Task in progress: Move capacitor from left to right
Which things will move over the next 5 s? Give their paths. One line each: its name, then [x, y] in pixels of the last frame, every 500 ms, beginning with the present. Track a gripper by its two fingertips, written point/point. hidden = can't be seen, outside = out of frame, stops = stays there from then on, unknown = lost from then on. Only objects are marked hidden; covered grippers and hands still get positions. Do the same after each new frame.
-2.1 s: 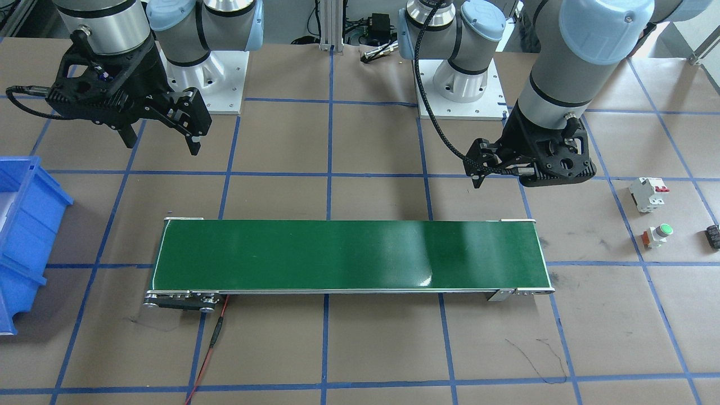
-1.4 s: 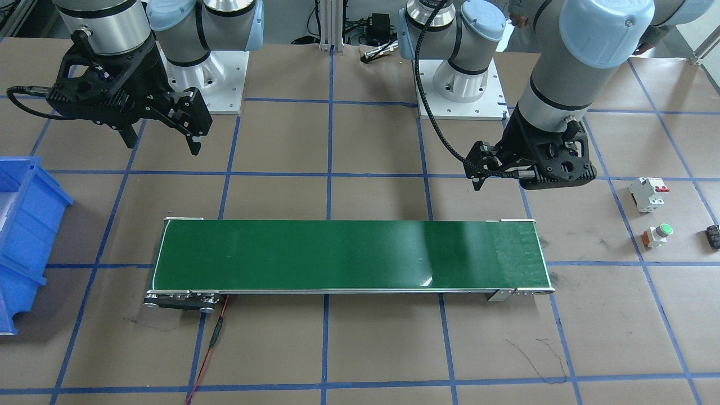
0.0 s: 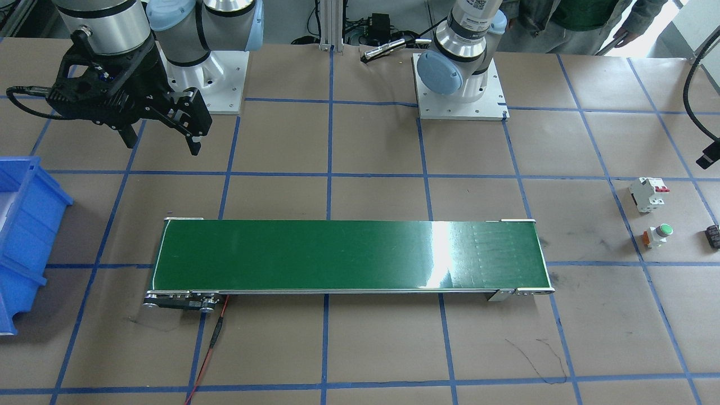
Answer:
robot's left gripper: outside/[701, 166] outside/[716, 178] outside/[715, 203] outside/[715, 210] outside/[710, 224] outside/[699, 234] outside/[698, 227] outside/[695, 225] outside/[703, 230] outside/[713, 238] outside/[712, 243]

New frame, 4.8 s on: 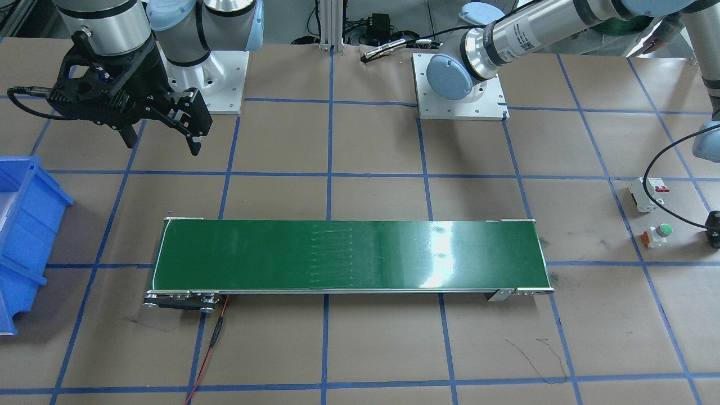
robot's left gripper: outside/[713, 241] outside/[710, 246] outside/[711, 243] outside/[713, 241] outside/[716, 241] outside outside outside/[704, 203] [669, 218]/[653, 224] [622, 226]/[606, 231] [548, 253]/[532, 253]

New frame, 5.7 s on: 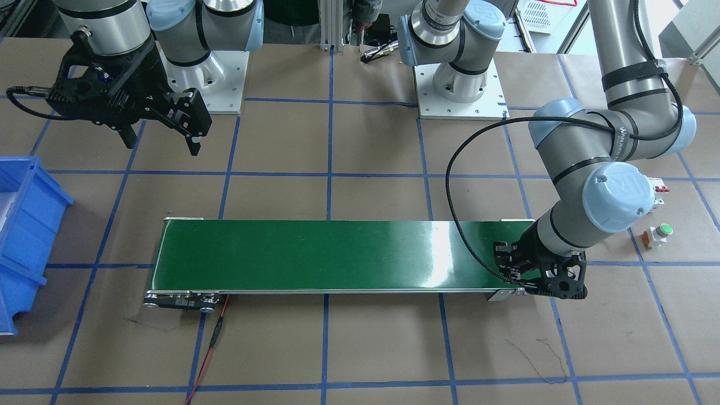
dark cylindrical capacitor: hidden hidden hidden hidden hidden [462, 262] [448, 262] [431, 262] [414, 262] [398, 262] [381, 262]
robot's left gripper: [516, 270]/[501, 269] [513, 269]/[498, 267] [506, 262]/[491, 261] [514, 261]/[491, 259] [565, 259]/[516, 256] [607, 250]/[550, 250] [595, 226]/[541, 230] [556, 209]/[505, 212] [548, 175]/[498, 178] [543, 157]/[492, 160] [530, 167]/[480, 170]
robot's right gripper: [194, 151]/[135, 145] [194, 151]/[136, 145] [194, 151]/[135, 145] [193, 151]/[135, 145] [193, 151]/[135, 145] [194, 151]/[135, 145] [194, 152]/[134, 151] [184, 160]/[125, 160] [193, 194]/[138, 196] [210, 219]/[159, 222] [218, 230]/[169, 234]

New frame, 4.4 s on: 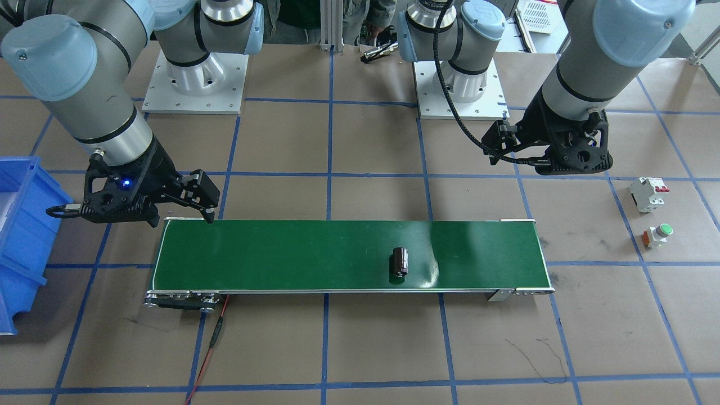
dark cylindrical capacitor: [399, 262] [383, 262] [366, 262] [349, 262] [332, 262] [314, 262] [296, 262] [279, 262] [261, 262] [243, 263] [224, 264]
robot's left gripper: [545, 158]/[494, 161] [533, 166]/[482, 169] [524, 170]/[474, 175] stops
robot's right gripper: [209, 217]/[158, 221] [217, 229]/[168, 233] [223, 244]/[175, 248] [226, 250]/[180, 255] [236, 250]/[191, 256] [239, 249]/[195, 254] [241, 250]/[198, 256] [242, 251]/[200, 256] [242, 252]/[201, 257] [244, 254]/[204, 259] [244, 261]/[207, 265]

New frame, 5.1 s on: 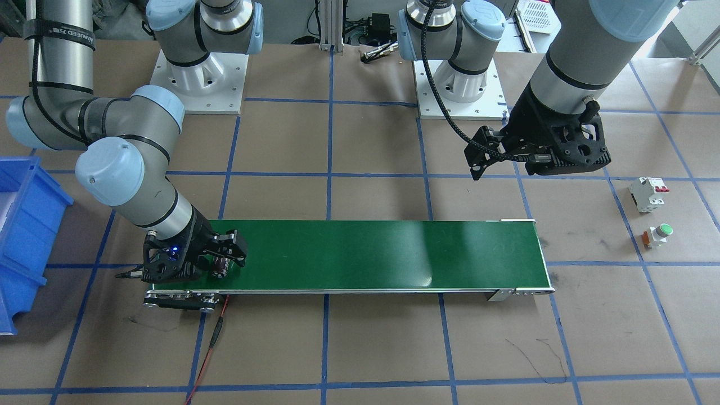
robot's right gripper: [244, 262]/[207, 266] [233, 264]/[217, 266] [218, 266]/[201, 267] [160, 242]/[140, 242] [64, 211]/[42, 211] outside outside outside [5, 247]/outside outside outside

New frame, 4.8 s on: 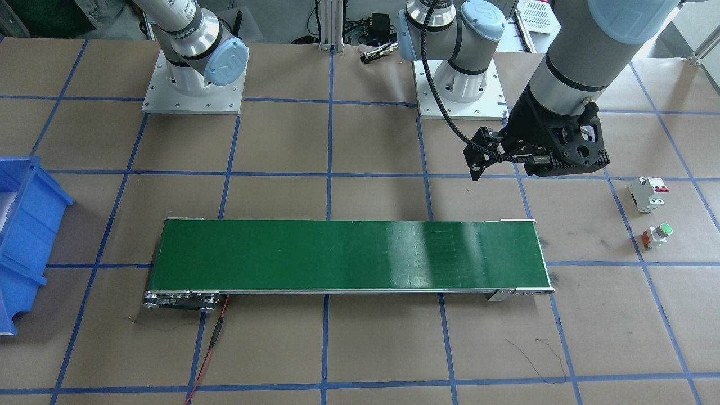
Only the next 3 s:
robot's right gripper: outside outside outside [57, 169]/outside [143, 168]/[84, 164] [192, 166]/[134, 164] [193, 164]/[136, 161]

